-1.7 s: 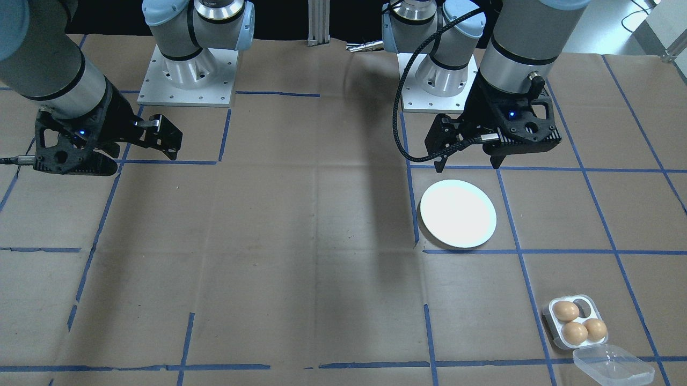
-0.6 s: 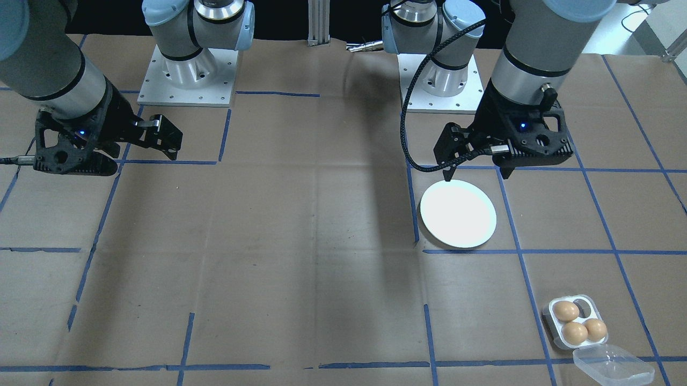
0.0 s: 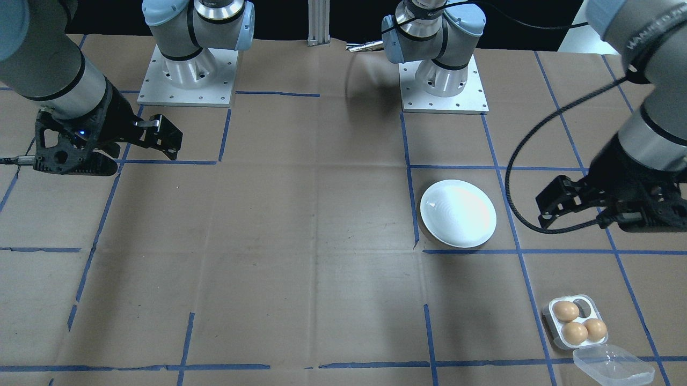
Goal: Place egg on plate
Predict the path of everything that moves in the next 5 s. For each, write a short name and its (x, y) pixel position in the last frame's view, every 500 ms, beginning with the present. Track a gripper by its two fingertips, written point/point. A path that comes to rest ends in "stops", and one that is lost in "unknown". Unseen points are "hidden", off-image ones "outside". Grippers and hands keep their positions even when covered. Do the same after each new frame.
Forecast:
brown egg: (566, 311) (566, 311) (566, 311) (566, 312) (567, 312) (567, 313) (568, 312) (571, 303) (575, 294) (572, 281) (508, 238)
robot's left gripper: (596, 224)/(543, 224) (641, 259)/(591, 255) (616, 293)/(571, 289) (594, 305)/(552, 301) (589, 310)/(550, 307) (580, 310)/(551, 309) (573, 311)/(556, 310) (570, 311)/(559, 311) (577, 302)/(567, 302) (564, 265)/(554, 266) (489, 222)/(480, 222)

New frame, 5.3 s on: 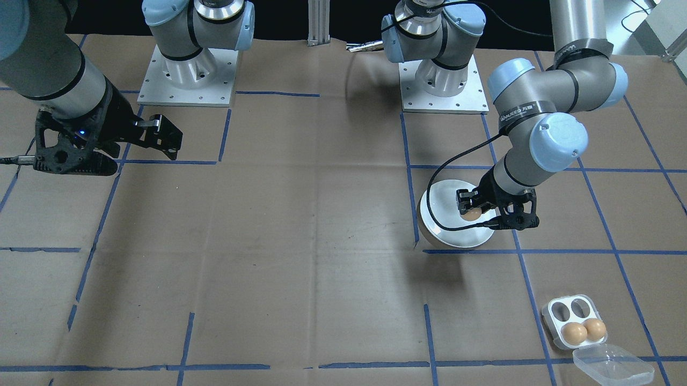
brown egg: (470, 212) (471, 227) (474, 232) (477, 231) stops
robot's left gripper: (475, 211)/(460, 212) (485, 210)/(449, 211) (507, 202)/(468, 204) (532, 203)/(489, 203) (569, 236)/(522, 228) (612, 269)/(565, 252) (628, 313)/(586, 280) (619, 331)/(584, 295) (610, 340)/(579, 306) (605, 340)/(581, 314) (599, 336)/(586, 322)

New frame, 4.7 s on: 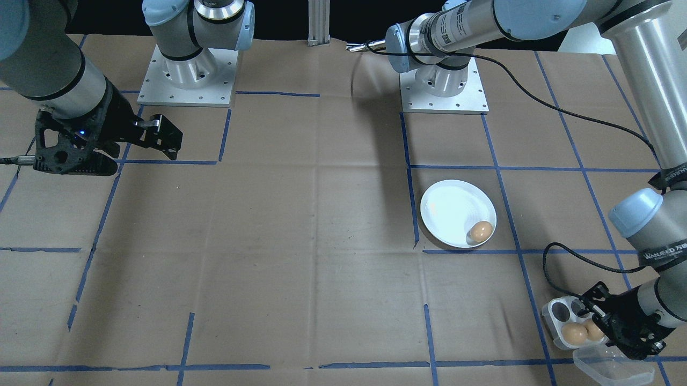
brown egg: (595, 330) (599, 330) (599, 318) (591, 285) (541, 250) (470, 214) (463, 223) (457, 233) (451, 229) (446, 226) (441, 224)
robot's left gripper: (602, 339)/(583, 319) (599, 336)/(587, 323) (617, 330)/(603, 317) (611, 291)/(594, 280) (531, 233)/(515, 230) (474, 212)/(460, 211) (479, 213)/(443, 213) (493, 219)/(454, 219) (523, 223)/(481, 223) (587, 279)/(543, 285) (607, 326)/(566, 333)

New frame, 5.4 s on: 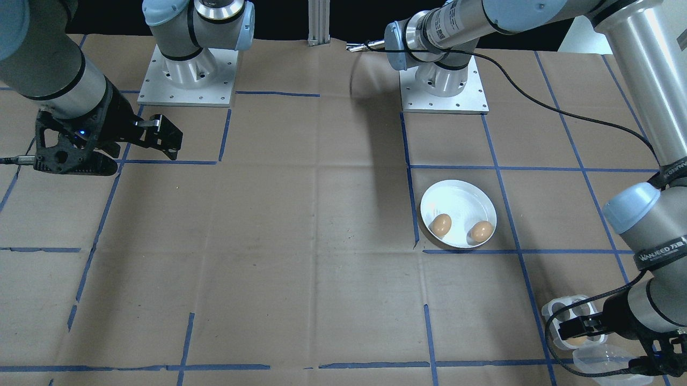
brown egg: (441, 224) (441, 224) (441, 224) (441, 224) (441, 224) (444, 226) (450, 230) (455, 233) (459, 237) stops
brown egg: (575, 336) (577, 336) (578, 336) (578, 329) (575, 297) (541, 257) (481, 211) (476, 206) (479, 208) (476, 198) (476, 196)
robot's left gripper: (600, 330)/(561, 335) (586, 330)/(559, 333) (581, 333)/(568, 335) (579, 334)/(578, 334) (590, 307)/(590, 307) (527, 240)/(527, 240) (477, 206)/(476, 206) (488, 204)/(454, 208) (504, 201)/(468, 206) (514, 179)/(471, 183) (496, 159)/(447, 163)

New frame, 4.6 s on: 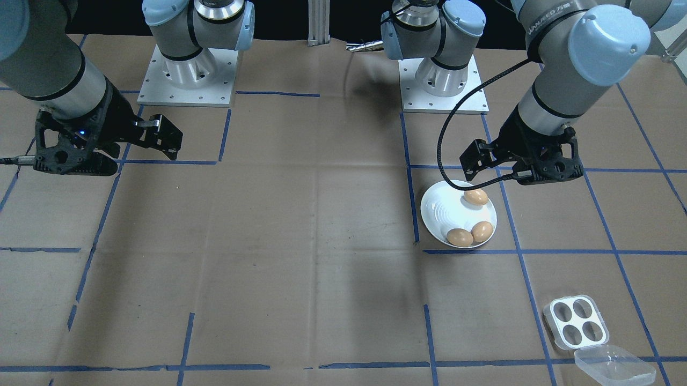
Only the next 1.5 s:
robot's left gripper: (513, 174)/(469, 178) (493, 157)/(443, 161) (492, 150)/(441, 153) (489, 150)/(438, 152)

